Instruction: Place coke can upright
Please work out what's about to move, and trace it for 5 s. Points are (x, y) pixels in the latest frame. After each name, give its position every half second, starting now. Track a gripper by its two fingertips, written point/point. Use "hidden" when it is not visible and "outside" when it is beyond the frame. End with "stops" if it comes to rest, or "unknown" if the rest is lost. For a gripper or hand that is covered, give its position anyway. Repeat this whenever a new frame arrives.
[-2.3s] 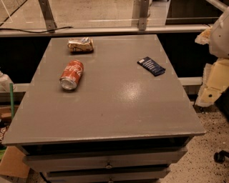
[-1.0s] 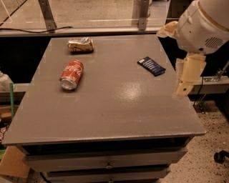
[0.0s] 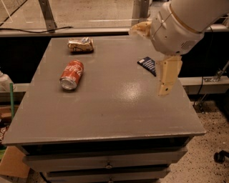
red coke can: (72, 75) (72, 75) (72, 75) (72, 75) (72, 75) (72, 75) (72, 75) (72, 75) (72, 75) (68, 74) (67, 71)
robot gripper: (130, 33)/(161, 95) (103, 34)/(143, 89) (81, 39)/(128, 81) (66, 46)/(116, 76) (60, 52)/(109, 76) (55, 58)/(102, 76) (50, 63)/(95, 77) (47, 68)/(89, 78) (43, 73)/(83, 79) (52, 75)/(78, 79) (56, 74)/(77, 77)

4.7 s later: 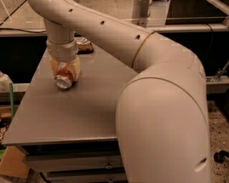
red coke can: (66, 73) (67, 70) (69, 71) (72, 74) (80, 75) (84, 65) (86, 55) (85, 52) (86, 52) (86, 52) (81, 56)
robot gripper: (55, 75)/(76, 79) (56, 73)/(78, 76) (58, 74)/(80, 78) (61, 78)/(83, 81) (69, 78)/(90, 83) (72, 67)/(95, 73) (73, 58)/(96, 63) (74, 58)/(94, 60) (76, 58)/(94, 59) (77, 60)/(92, 58) (74, 63)/(88, 60)

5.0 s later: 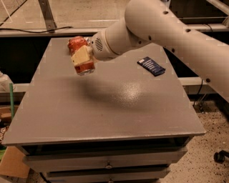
red coke can: (81, 56) (83, 53) (85, 49) (86, 50) (88, 50) (92, 51) (102, 52) (112, 64) (111, 65) (112, 68) (117, 73)
robot gripper: (74, 63)/(88, 60) (77, 61)/(88, 56) (79, 59)/(88, 52) (81, 60)/(89, 52) (83, 60)/(90, 51) (88, 62)/(94, 51) (99, 64)/(103, 52) (111, 76)/(114, 63) (111, 77)/(113, 65) (112, 80)/(114, 67) (116, 86)/(119, 71)

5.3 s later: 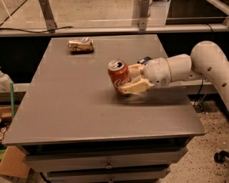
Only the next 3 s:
red coke can: (120, 77) (122, 80) (123, 81) (125, 84) (126, 86) stops
robot gripper: (119, 89)/(122, 74) (120, 93)/(123, 76) (120, 94)/(124, 76) (122, 97)/(125, 77) (135, 105)/(133, 70) (156, 112)/(150, 62) (168, 114)/(166, 63)

